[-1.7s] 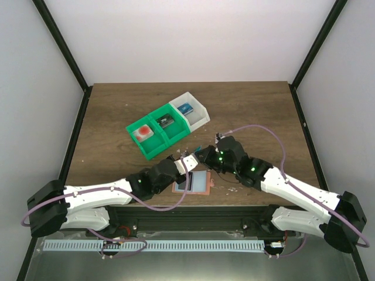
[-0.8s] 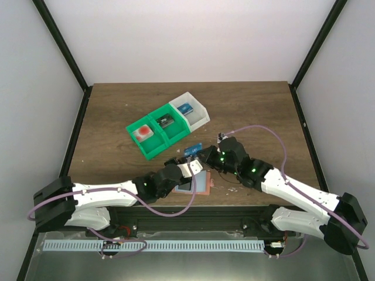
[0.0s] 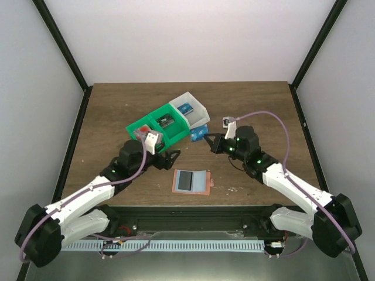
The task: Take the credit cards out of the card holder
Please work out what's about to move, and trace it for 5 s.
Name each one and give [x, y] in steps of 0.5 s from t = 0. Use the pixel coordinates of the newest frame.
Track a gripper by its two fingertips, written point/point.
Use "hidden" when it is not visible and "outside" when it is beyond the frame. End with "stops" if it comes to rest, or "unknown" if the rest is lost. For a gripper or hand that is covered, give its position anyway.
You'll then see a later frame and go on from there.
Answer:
blue credit card: [199, 133] [192, 140] [189, 137] [185, 121] [181, 104] [182, 105] [183, 108] stops
robot's left gripper: [166, 144]/[180, 152] [178, 143]/[180, 143] [179, 141]/[179, 141] [173, 116]/[173, 116] [175, 98]/[175, 98] [174, 101]/[174, 101] [175, 104]/[176, 104] [174, 103]/[178, 99] [169, 91]/[177, 87] [167, 119]/[175, 117] [173, 156]/[177, 156]
robot's right gripper: [205, 135]/[205, 135] [200, 141]/[200, 141] [199, 145]/[199, 145] [206, 149]/[212, 149] [207, 155]/[216, 155] [205, 155]/[215, 156] [204, 153]/[216, 154] [204, 153]/[216, 154] [205, 153]/[217, 155] [207, 161]/[216, 163] [196, 174]/[201, 175]

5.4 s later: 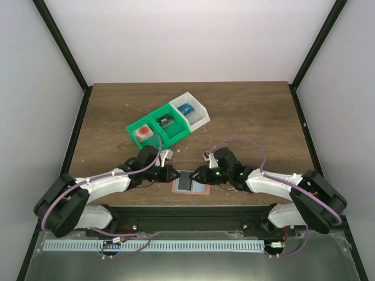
robot's left gripper: [180, 175]/[180, 175] [179, 180]/[179, 180] [179, 180]/[179, 180] [179, 180]/[179, 180] [179, 180]/[179, 180] [180, 179]/[180, 179] [180, 179]/[180, 179] [180, 179]/[180, 179] [177, 178]/[177, 178] [182, 178]/[183, 178] [186, 179]/[186, 179]
robot's right gripper: [190, 177]/[195, 178] [190, 180]/[194, 181] [189, 180]/[192, 181] [190, 180]/[192, 181] [192, 181]/[192, 181] [193, 182]/[193, 182] [195, 184]/[195, 184] [198, 183]/[198, 183] [202, 181]/[202, 181] [197, 180]/[199, 181] [195, 179]/[198, 181]

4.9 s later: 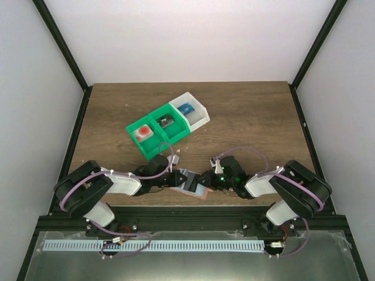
black credit card: [192, 182] [192, 181] [196, 179] [198, 173] [196, 170] [195, 169] [194, 171] [194, 172] [184, 159] [165, 135] [156, 120]
robot's left gripper: [186, 179]/[186, 179] [185, 180]/[185, 180] [180, 179]/[182, 179] [183, 167]/[186, 170] [188, 178]/[189, 187] [188, 176]/[189, 186] [189, 175]/[190, 182] [189, 179]/[189, 179] [185, 173]/[185, 173] [162, 142]/[162, 142] [148, 123]/[148, 123]
robot's right gripper: [196, 180]/[199, 181] [196, 179]/[196, 179] [201, 177]/[201, 177] [206, 170]/[206, 170] [204, 166]/[204, 166] [201, 166]/[201, 166] [200, 170]/[200, 170] [201, 171]/[201, 171] [202, 168]/[205, 178] [205, 166]/[208, 181] [206, 167]/[209, 181]

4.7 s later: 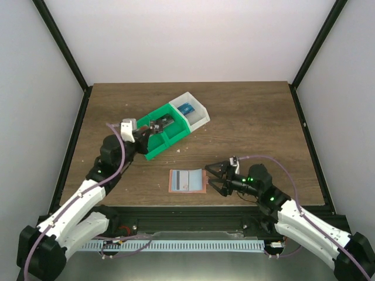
black credit card: [156, 126] [156, 118] [162, 121] [164, 120] stops
robot's left gripper: [150, 130]/[150, 130] [151, 118]/[151, 118] [153, 122]/[153, 122] [156, 117]/[156, 117] [159, 115]/[159, 115] [158, 114]/[159, 114] [156, 115]/[164, 109] [142, 111]/[160, 104] [148, 138]/[158, 137] [163, 163]/[172, 163] [165, 174]/[172, 173]
robot's right gripper: [206, 167]/[209, 180] [206, 167]/[210, 181] [206, 166]/[211, 179] [206, 165]/[211, 177] [205, 165]/[212, 177] [205, 165]/[213, 177] [204, 165]/[213, 177] [205, 170]/[216, 178] [204, 171]/[210, 174] [195, 172]/[199, 174] [186, 176]/[190, 176]

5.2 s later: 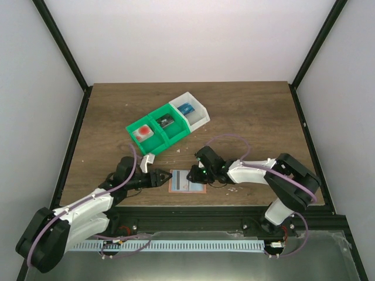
white and pink credit card: [182, 180] [183, 180] [183, 180] [183, 180] [183, 180] [184, 179] [189, 179] [193, 180] [196, 181] stops
robot's left gripper: [165, 176]/[172, 175] [167, 178]/[173, 176] [170, 177]/[175, 175] [172, 178]/[177, 176] [175, 179]/[180, 176] [180, 180]/[185, 177] [186, 179]/[190, 177] [192, 180]/[197, 178] [185, 178]/[191, 177] [185, 181]/[190, 179] [186, 181]/[191, 180]
robot's right gripper: [187, 178]/[191, 178] [189, 178]/[189, 178] [189, 178]/[189, 178] [189, 179]/[189, 179] [189, 179]/[189, 179] [189, 179]/[189, 179] [192, 178]/[195, 178] [201, 171]/[204, 171] [200, 176]/[202, 176] [200, 179]/[202, 180] [199, 179]/[201, 180]

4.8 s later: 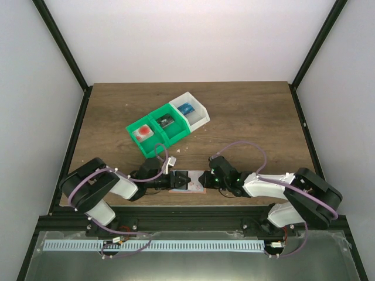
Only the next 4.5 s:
white and pink credit card: [196, 181] [196, 181] [196, 181] [196, 181] [189, 180] [185, 172] [186, 166] [190, 171] [193, 190] [193, 194]
robot's left gripper: [186, 181]/[190, 179] [188, 183]/[190, 182] [189, 183]/[190, 183] [191, 183]/[191, 183] [185, 183]/[185, 183] [179, 174]/[179, 174] [183, 172]/[183, 172] [184, 176]/[185, 177] [183, 176]/[184, 179] [185, 180]/[186, 183]
robot's right gripper: [199, 179]/[201, 180] [199, 179]/[201, 180] [199, 179]/[201, 180] [199, 180]/[201, 180] [199, 180]/[201, 180] [199, 179]/[202, 179] [188, 171]/[192, 172] [192, 175]/[192, 175] [196, 195]/[196, 195] [196, 199]/[196, 198]

